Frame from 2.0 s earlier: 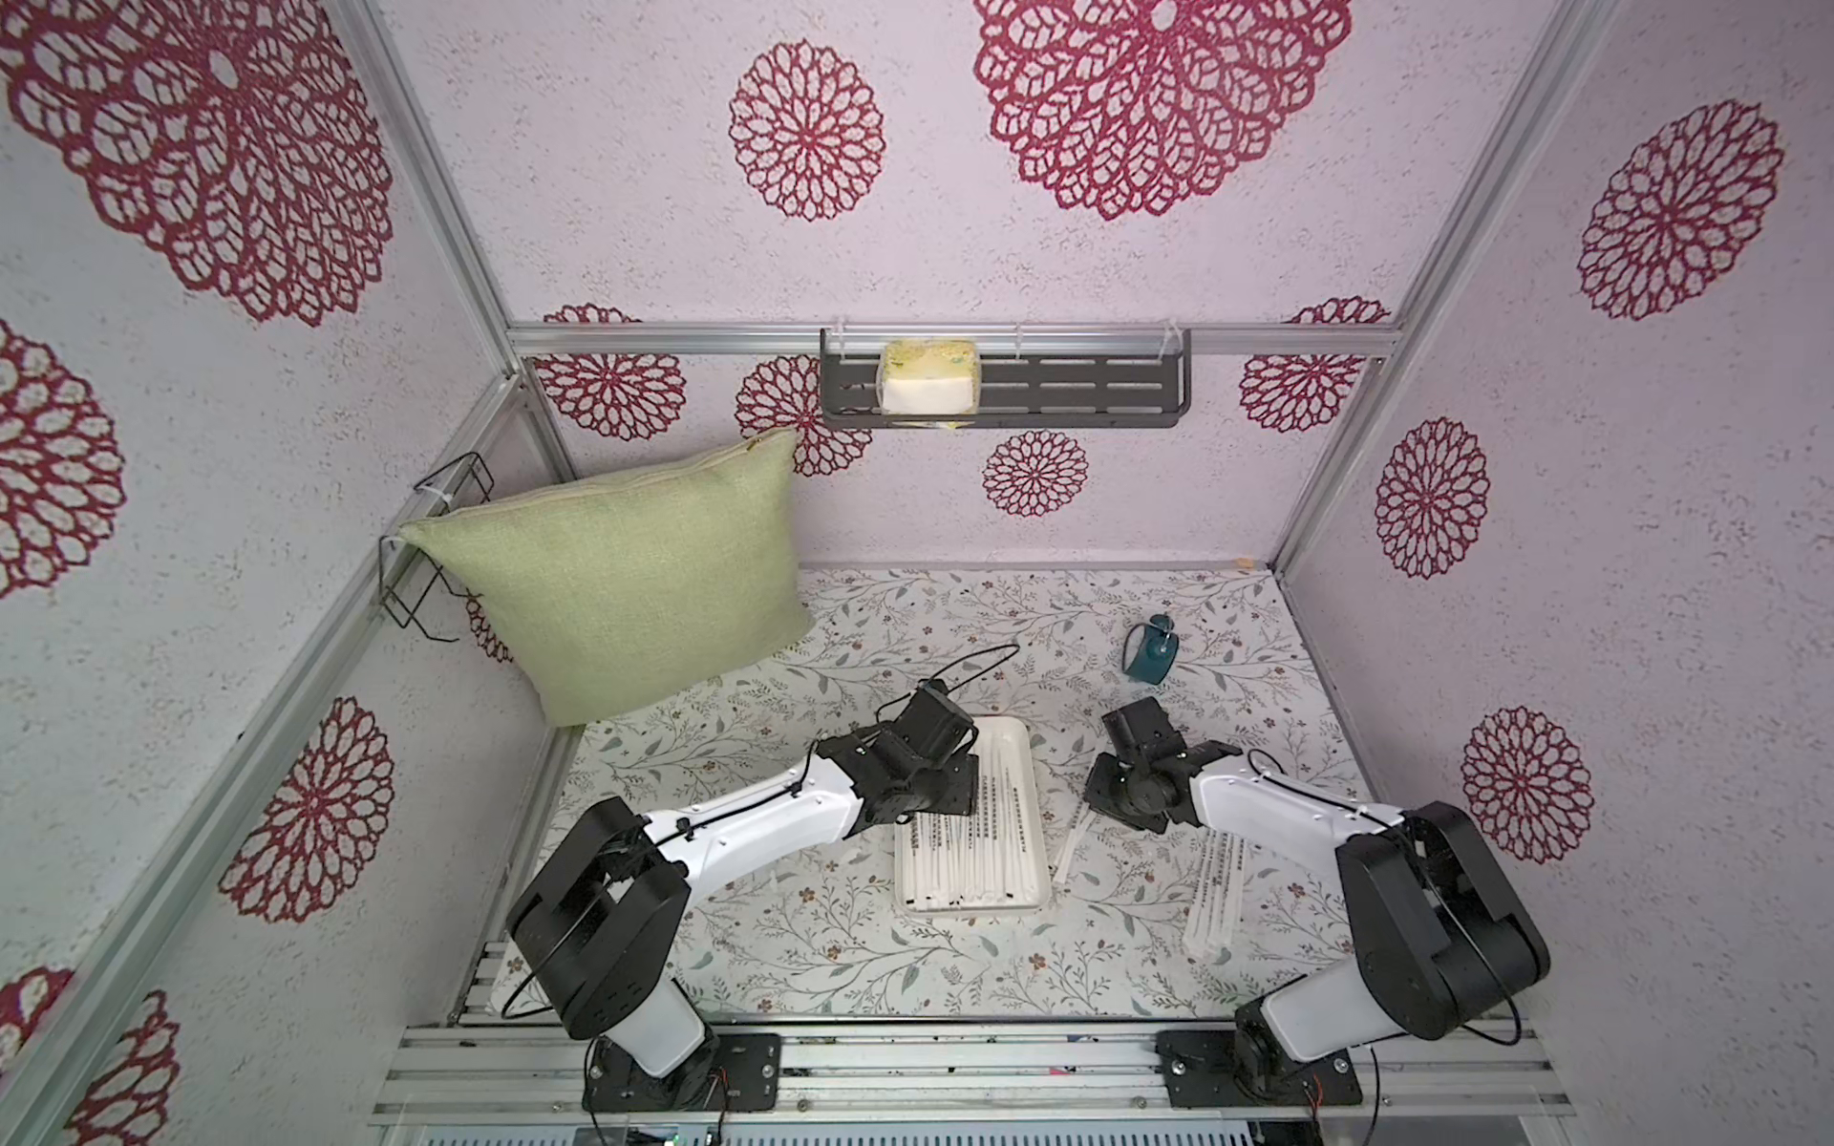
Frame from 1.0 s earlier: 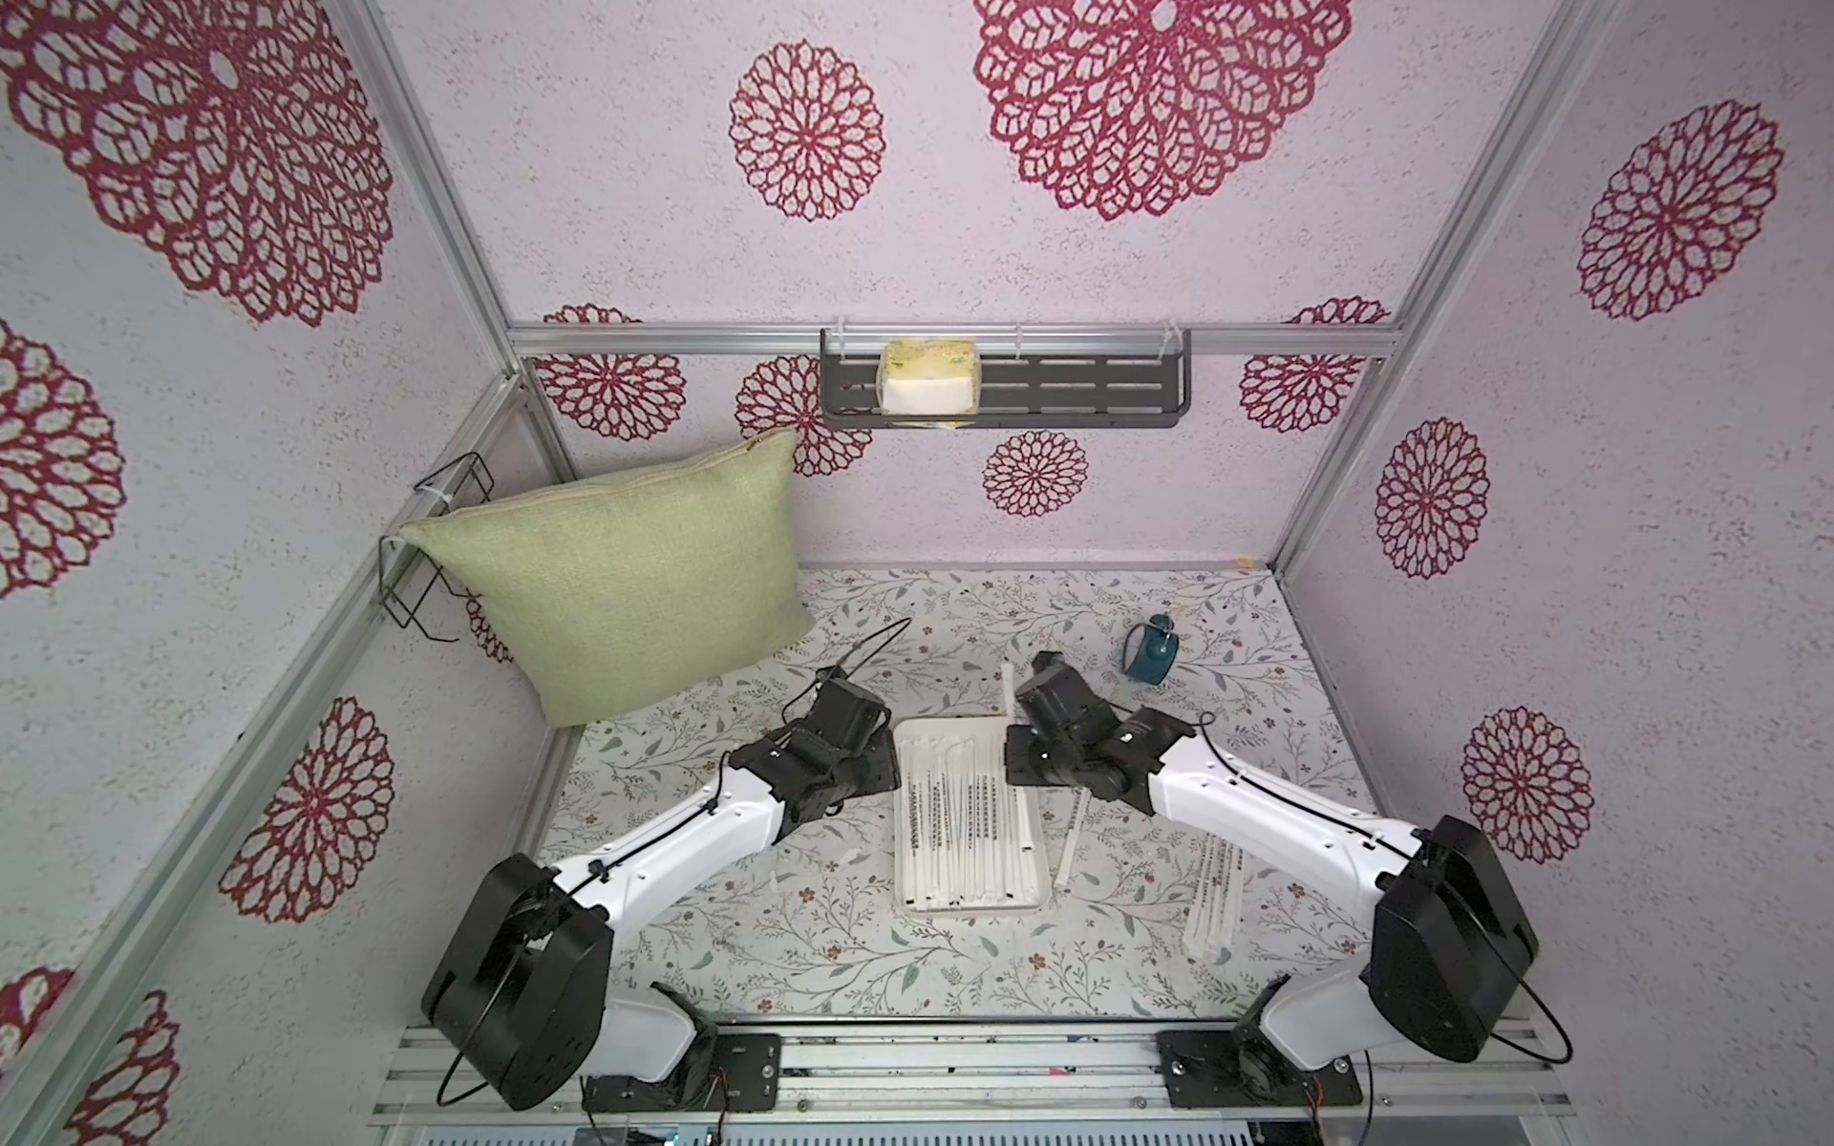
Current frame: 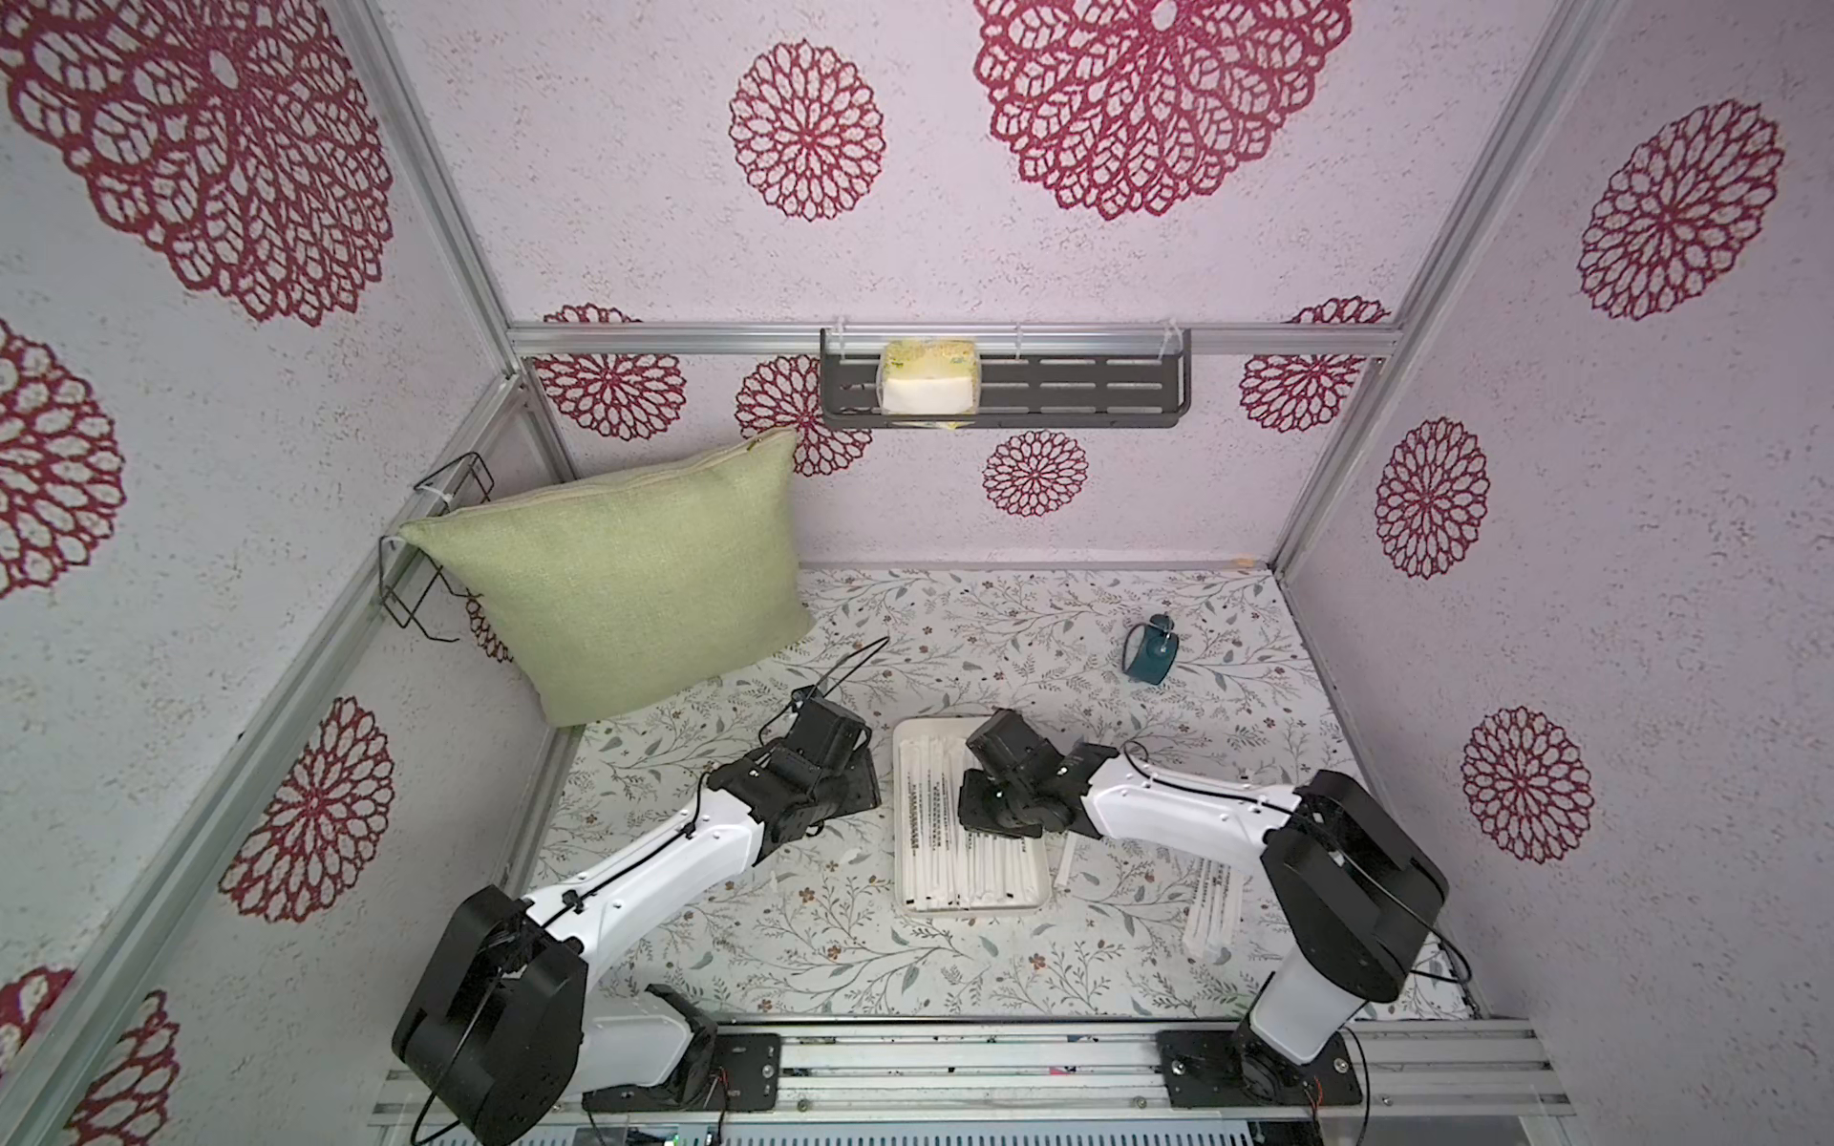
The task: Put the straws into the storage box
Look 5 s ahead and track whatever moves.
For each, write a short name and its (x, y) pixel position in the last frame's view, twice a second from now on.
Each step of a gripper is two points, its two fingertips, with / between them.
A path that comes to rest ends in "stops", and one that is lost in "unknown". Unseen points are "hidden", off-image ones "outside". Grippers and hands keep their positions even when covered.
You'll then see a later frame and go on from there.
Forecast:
white wrapped straw: (1077, 822) (1077, 822) (1077, 822) (1077, 822) (1036, 812) (989, 799) (998, 814) stops
white wrapped straw: (1083, 825) (1083, 825) (1083, 825) (1083, 825) (1083, 825) (1083, 825) (1083, 825) (1083, 825) (1083, 825) (1086, 825) (1030, 815)
robot's left gripper: (827, 787)/(872, 776) (928, 777)/(974, 779) (936, 782)/(983, 786) (934, 781)/(981, 786) (909, 770)/(955, 772) (826, 780)/(872, 770) (831, 786)/(876, 775) (832, 785)/(877, 774) (833, 782)/(879, 773) (900, 783)/(947, 784) (854, 777)/(900, 772)
robot's right gripper: (960, 809)/(977, 812) (1108, 793)/(1123, 801) (1094, 789)/(1110, 797) (1089, 792)/(1099, 796) (1093, 762)/(1098, 763) (971, 784)/(975, 784) (1001, 802)/(1006, 803) (999, 802)/(1012, 804) (1052, 769)/(1069, 773) (1081, 804)/(1096, 808) (1060, 778)/(1065, 779)

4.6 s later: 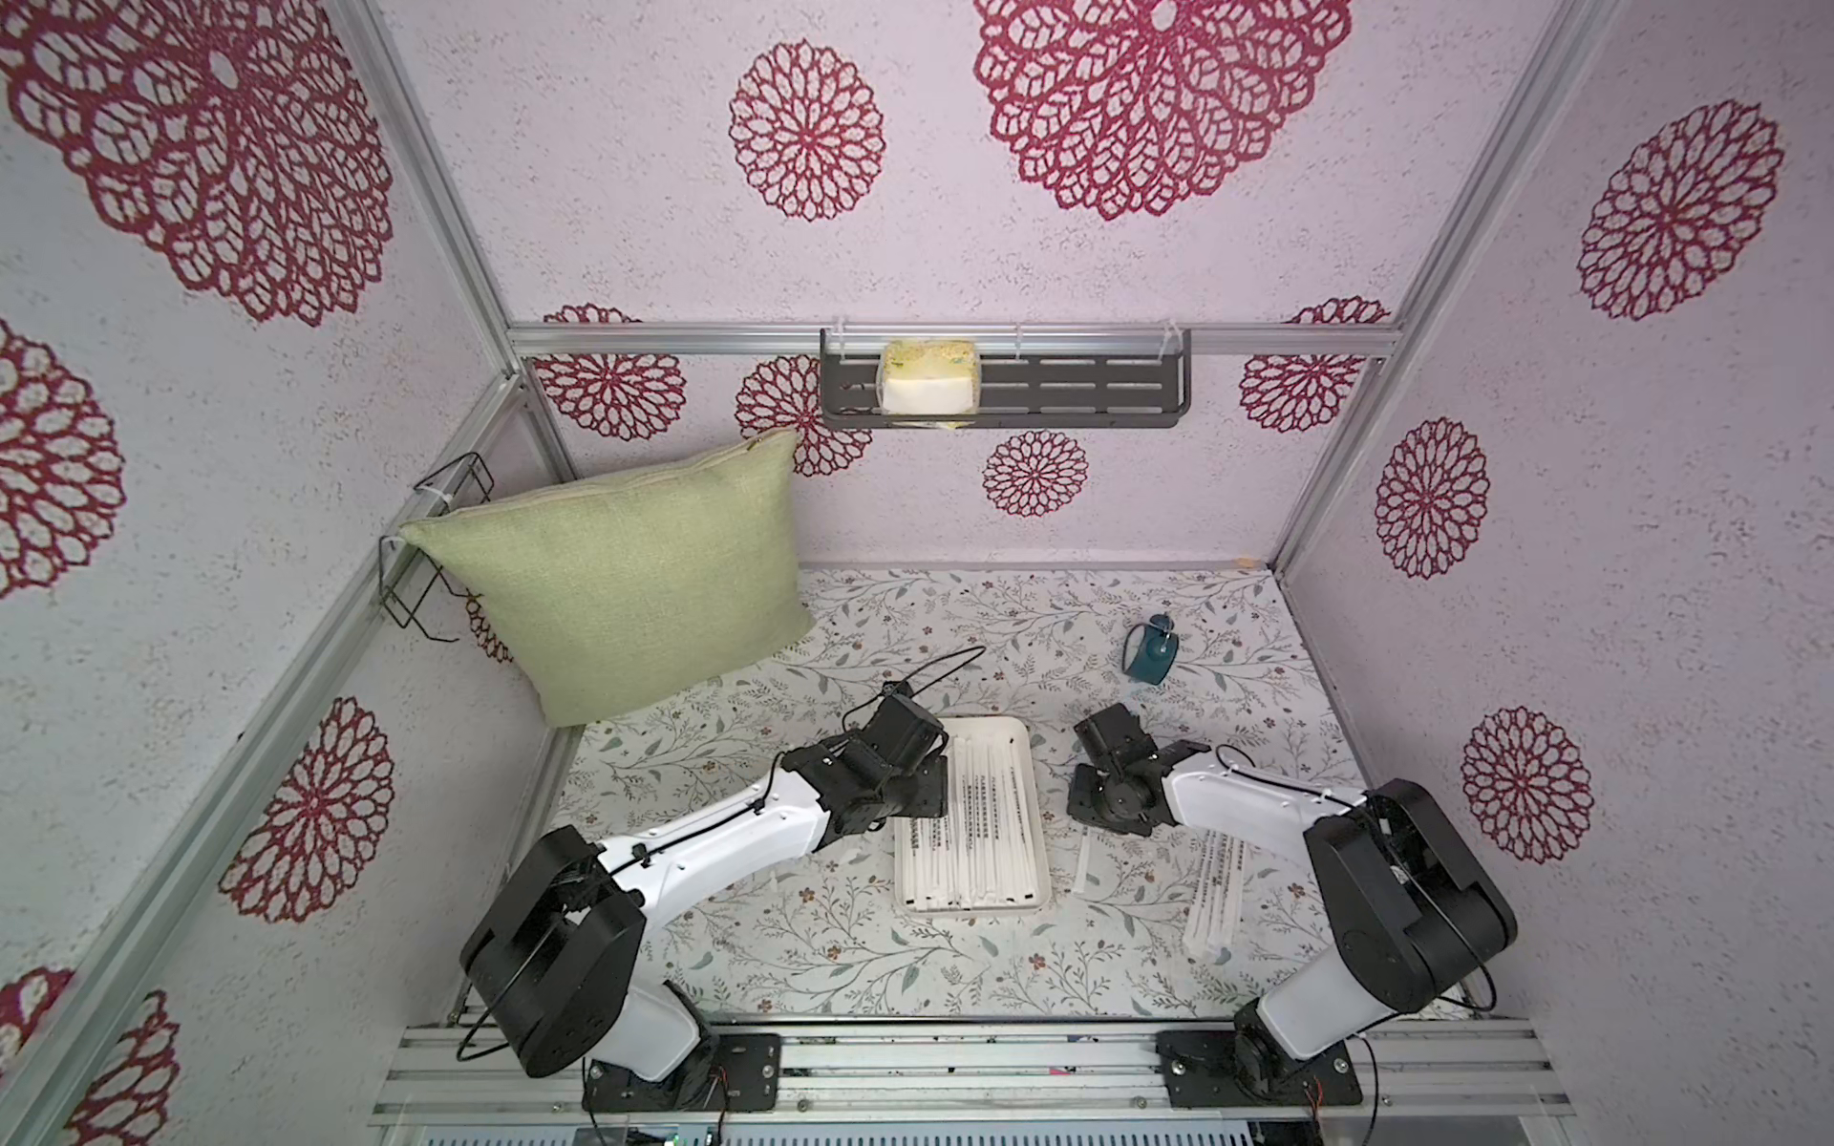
white wrapped straw: (1086, 825) (1016, 812) (959, 804) stops
white wrapped straw: (1201, 885) (1201, 885) (1201, 885) (1201, 885) (1201, 885) (1201, 885) (1201, 885) (1201, 885) (1196, 884) (1155, 874) (1069, 854)
robot's left gripper: (898, 782)/(945, 783) (841, 780)/(886, 772) (833, 786)/(879, 776) (833, 786)/(878, 776) (834, 786)/(879, 776) (834, 786)/(879, 776) (834, 781)/(880, 773) (867, 757)/(916, 757) (859, 754)/(907, 754) (860, 759)/(907, 758) (814, 775)/(860, 764)
robot's right gripper: (1083, 807)/(1095, 810) (1020, 755)/(1026, 756) (954, 793)/(959, 793) (948, 804)/(956, 805) (959, 778)/(972, 780) (962, 787)/(969, 788) (966, 777)/(979, 780) (1128, 813)/(1158, 826) (1176, 864)/(1202, 876) (1183, 865)/(1194, 870) (1016, 785)/(1021, 785)

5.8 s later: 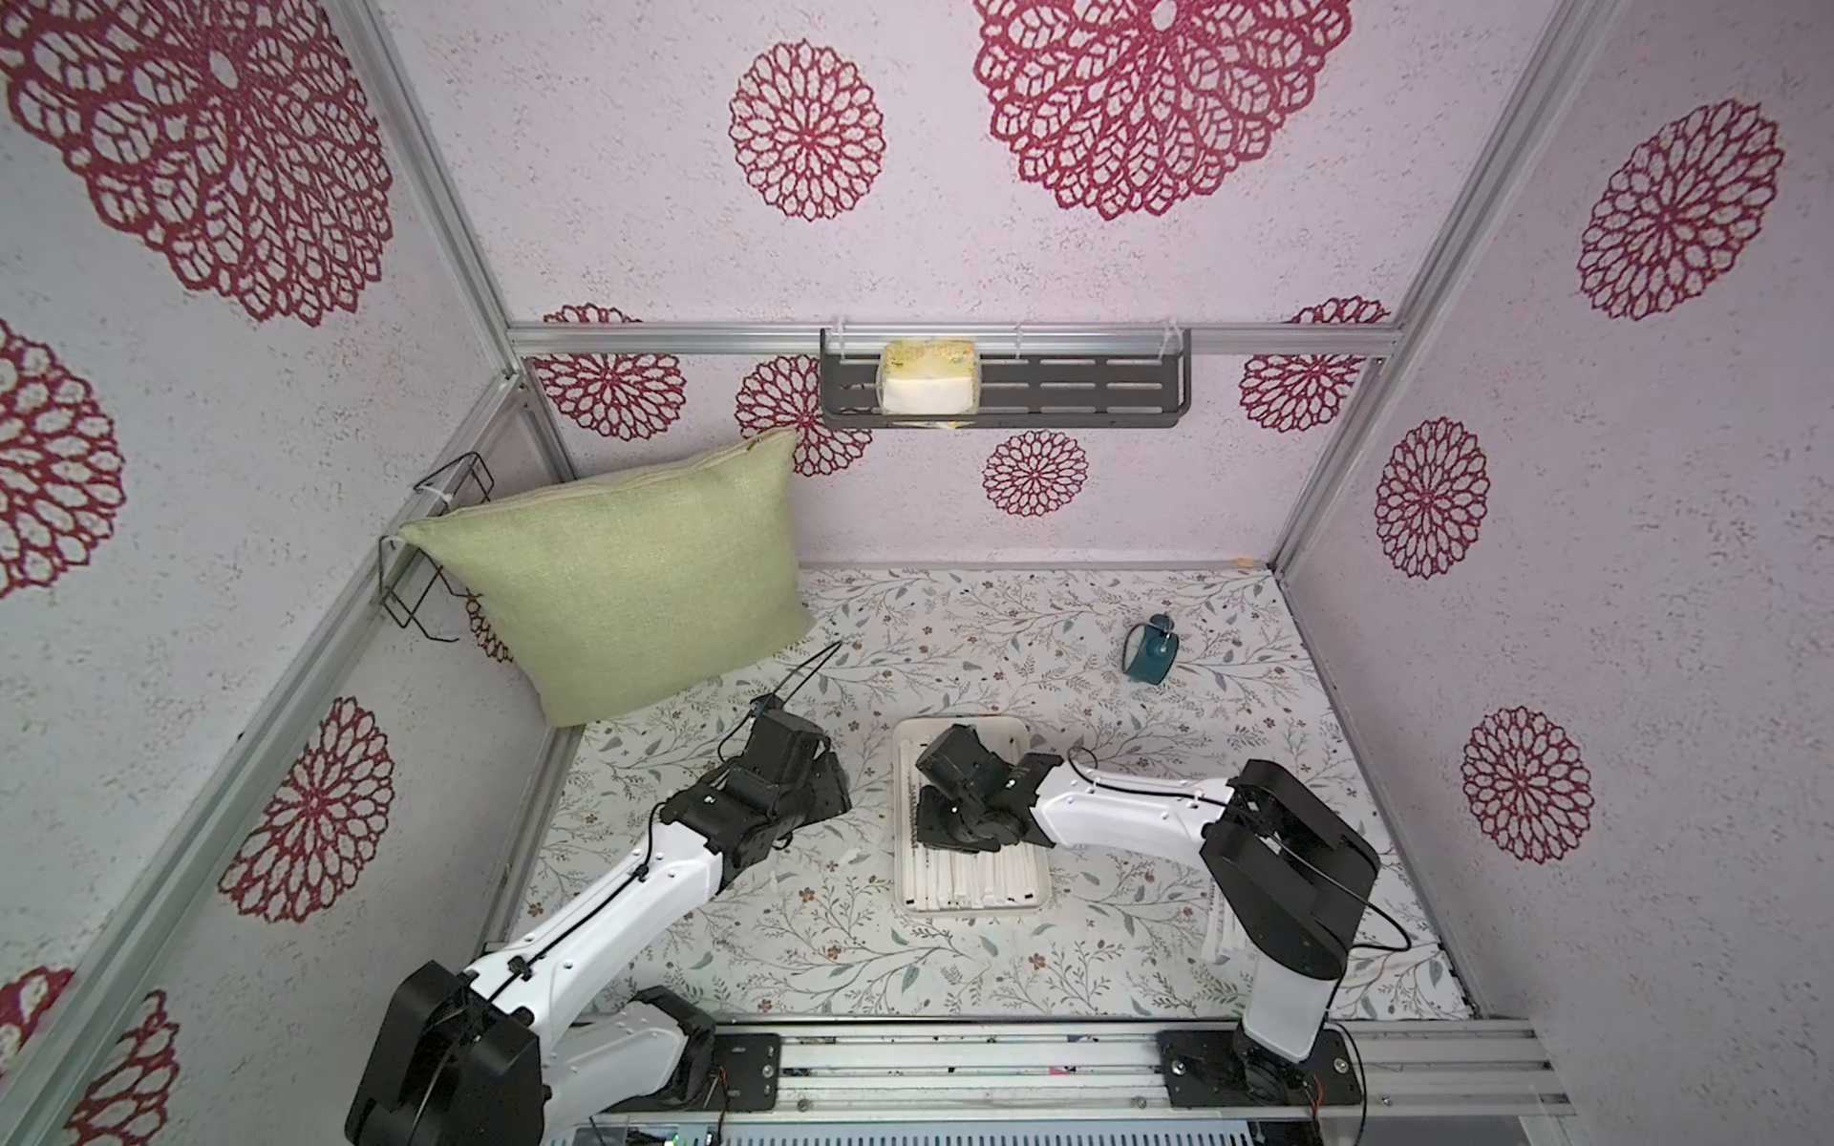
white wrapped straw: (1218, 894) (1218, 894) (1218, 894) (1211, 892) (1149, 868) (1011, 803) (1009, 817) stops
robot's left gripper: (798, 792)/(843, 777) (836, 761)/(884, 754) (938, 777)/(985, 785) (936, 775)/(983, 784) (889, 778)/(936, 780) (827, 780)/(873, 770) (831, 786)/(877, 776) (833, 785)/(879, 776) (957, 772)/(1005, 779) (984, 785)/(1032, 797) (967, 787)/(1014, 799)
robot's right gripper: (921, 828)/(936, 830) (1039, 781)/(1059, 788) (1188, 846)/(1216, 863) (1195, 865)/(1224, 882) (1149, 856)/(1153, 858) (991, 793)/(994, 793) (1008, 810)/(1013, 810) (1005, 803)/(1022, 804) (1179, 824)/(1211, 845) (1209, 863)/(1240, 886) (1186, 862)/(1196, 866)

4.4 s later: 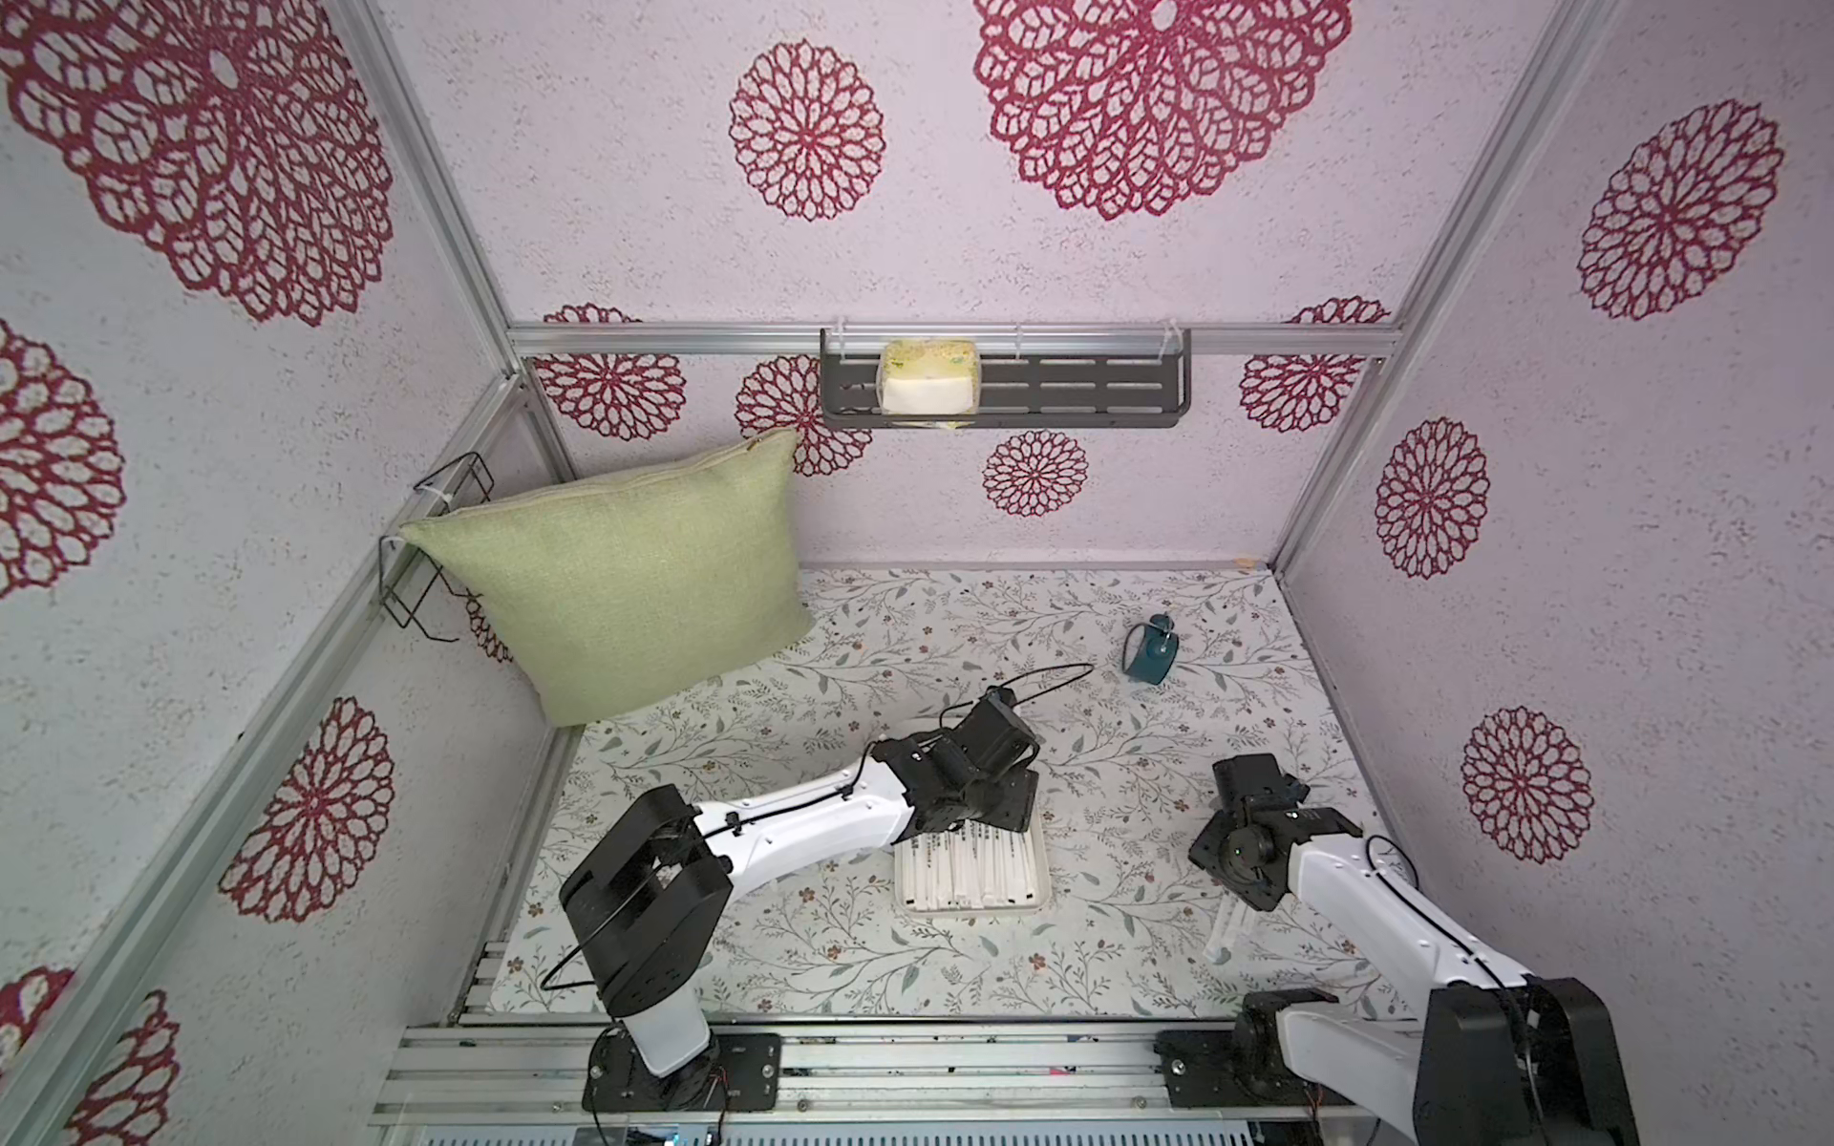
white wrapped straw: (1232, 897) (1212, 891) (1108, 838) (1024, 823) (995, 819) stops
white wrapped straw: (1250, 894) (1258, 897) (1258, 897) (1258, 897) (1258, 897) (1258, 897) (1258, 897) (1258, 897) (1195, 857) (1135, 822) (1135, 822)
white wrapped straw: (1255, 894) (1261, 897) (1261, 897) (1261, 897) (1261, 897) (1261, 897) (1261, 897) (1261, 897) (1207, 862) (1161, 837) (1160, 836)
robot's left gripper: (984, 785)/(1032, 797) (972, 788)/(1019, 801) (887, 771)/(935, 773) (833, 775)/(879, 766) (836, 776)/(883, 767) (845, 753)/(892, 747) (839, 740)/(884, 733) stops
robot's right gripper: (1208, 856)/(1241, 880) (1197, 865)/(1209, 872) (1104, 826)/(1106, 826) (997, 799)/(998, 800) (998, 816)/(1010, 818) (1103, 771)/(1140, 788) (1246, 802)/(1307, 860) (1266, 820)/(1317, 881) (1182, 797)/(1230, 843) (1118, 798)/(1168, 828) (1157, 812)/(1173, 821)

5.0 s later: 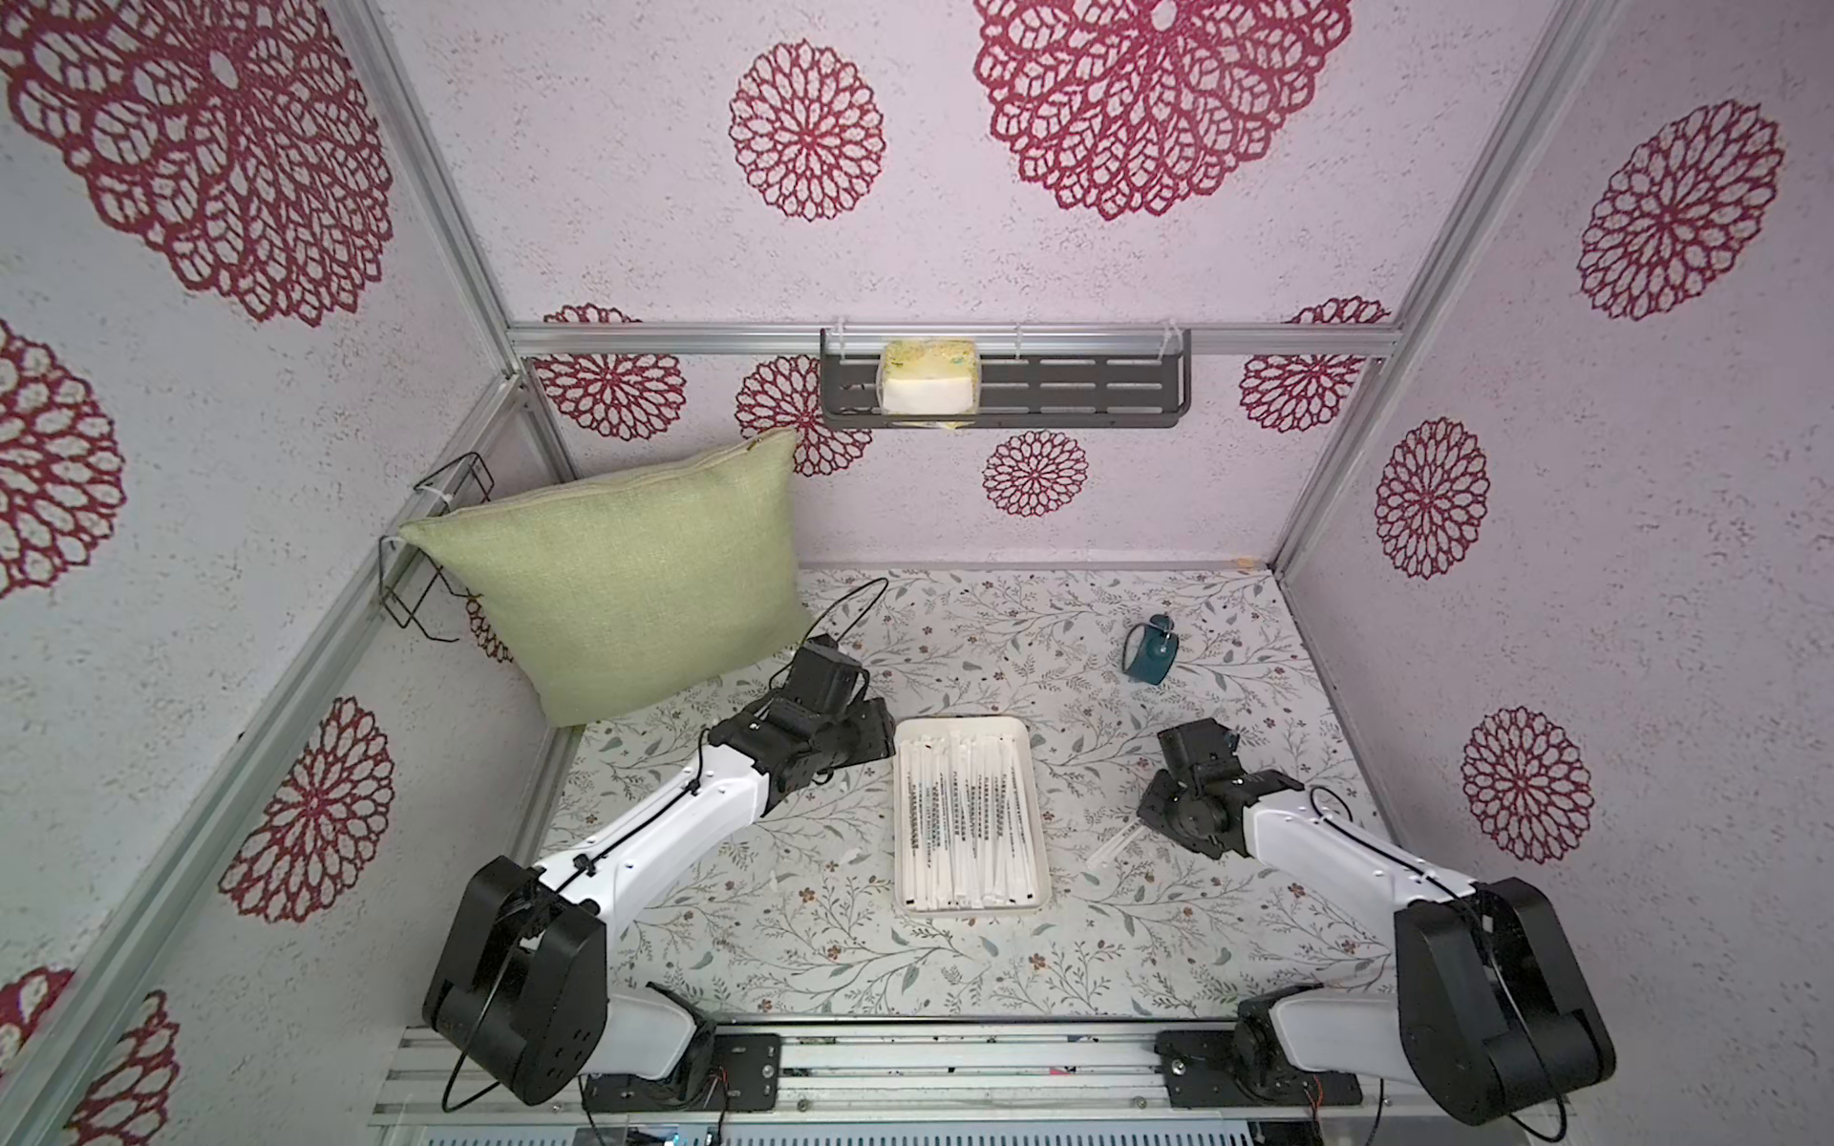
white wrapped straw: (1135, 822) (1132, 814) (1130, 804) (1019, 759) (1008, 803) (1012, 819) stops
white wrapped straw: (1161, 837) (1158, 834) (1153, 834) (1131, 829) (1126, 828) (1126, 828) (1126, 828) (1101, 827) (1037, 824) (974, 821) (955, 819)
robot's left gripper: (850, 736)/(894, 726) (852, 737)/(896, 728) (843, 752)/(887, 743) (826, 765)/(869, 752) (823, 774)/(866, 759) (823, 776)/(866, 762) (818, 776)/(862, 763) (836, 785)/(883, 776) (817, 787)/(871, 777) (798, 790)/(849, 774) (803, 792)/(853, 777)
robot's right gripper: (1157, 811)/(1174, 821) (1140, 800)/(1157, 809) (1154, 808)/(1160, 810) (1005, 751)/(1009, 751) (1011, 808)/(1014, 809) (1000, 803)/(1008, 805) (1052, 770)/(1070, 775) (1118, 807)/(1138, 812) (1096, 793)/(1099, 793) (961, 811)/(968, 811) (975, 825)/(982, 825)

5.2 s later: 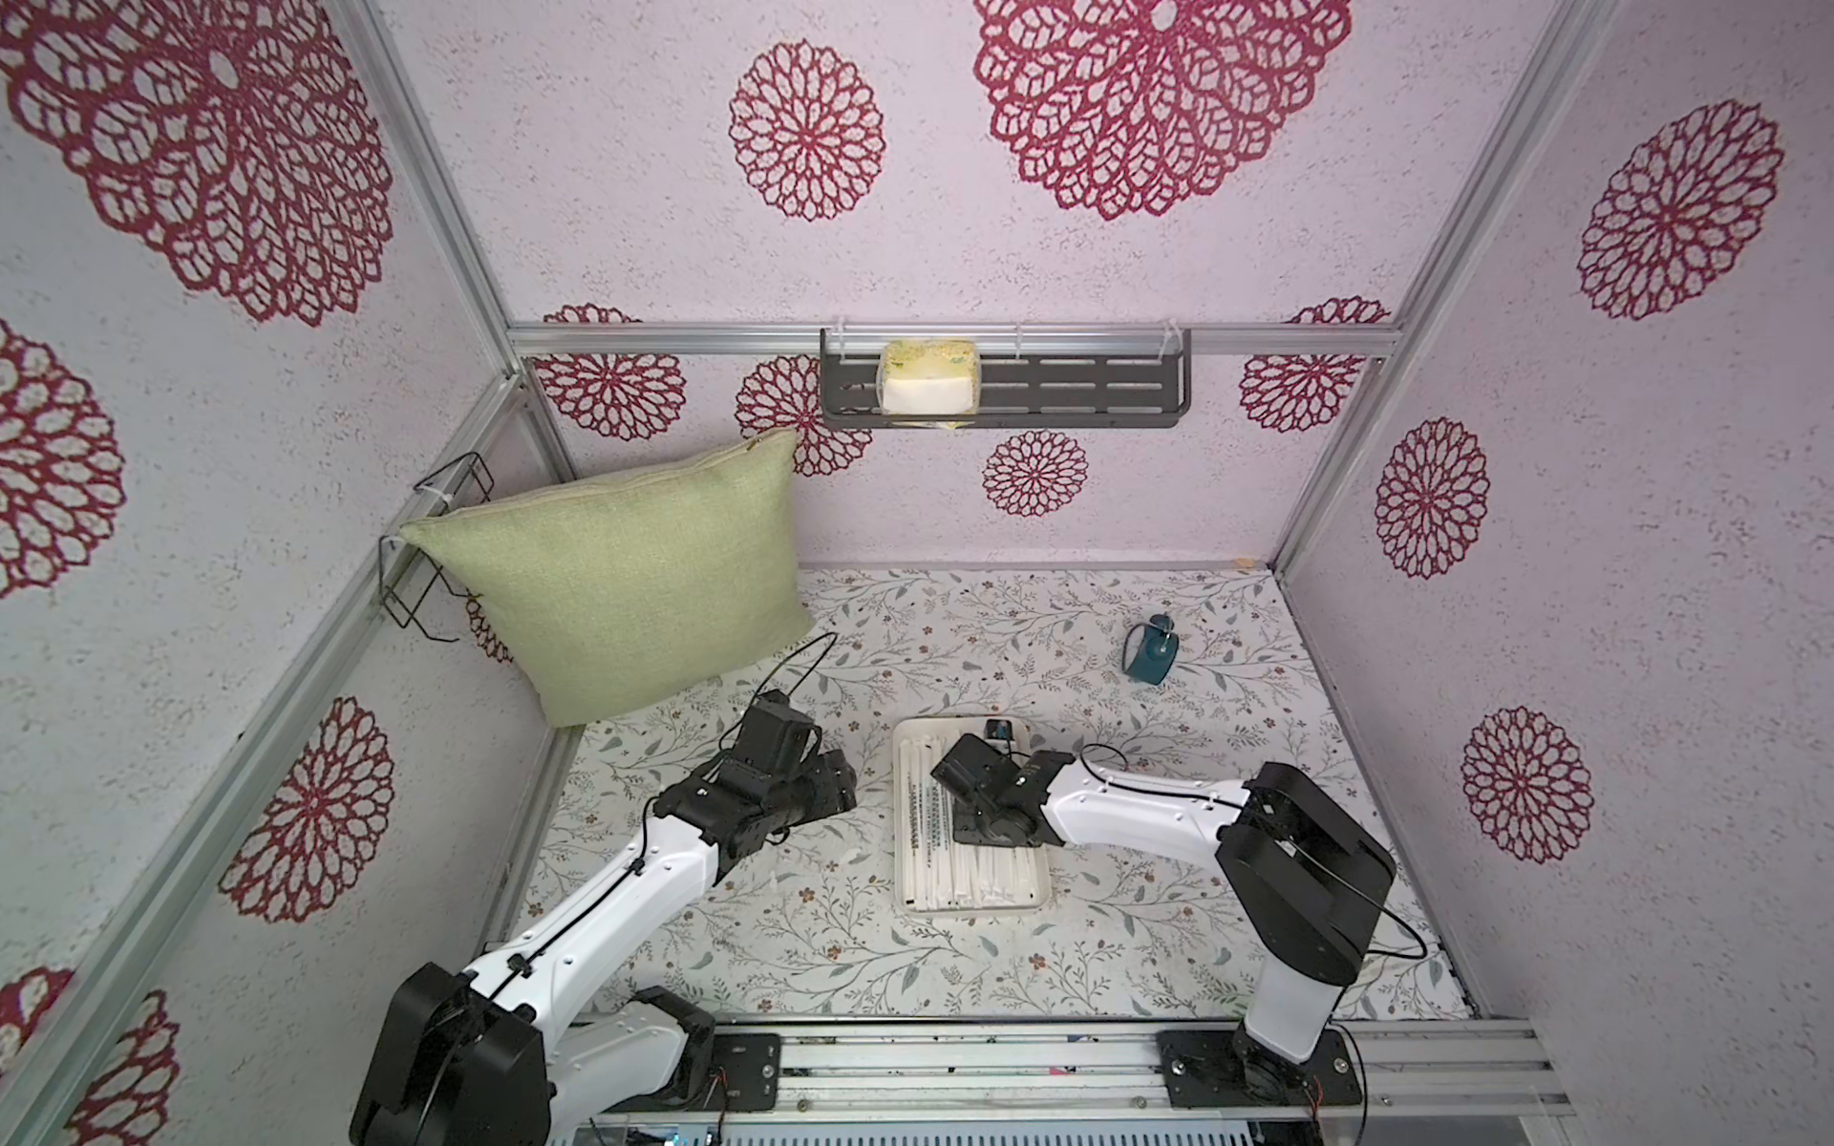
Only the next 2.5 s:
robot's left gripper: (804, 792)/(854, 777) (786, 778)/(839, 765) (755, 746)/(813, 735) (671, 745)/(739, 725) (609, 746)/(672, 719) (635, 717)/(707, 702)
robot's right gripper: (979, 820)/(987, 821) (977, 792)/(1003, 792) (1001, 745)/(1032, 741) (1110, 718)/(1182, 725) (1212, 720)/(1285, 744) (1187, 739)/(1259, 750)

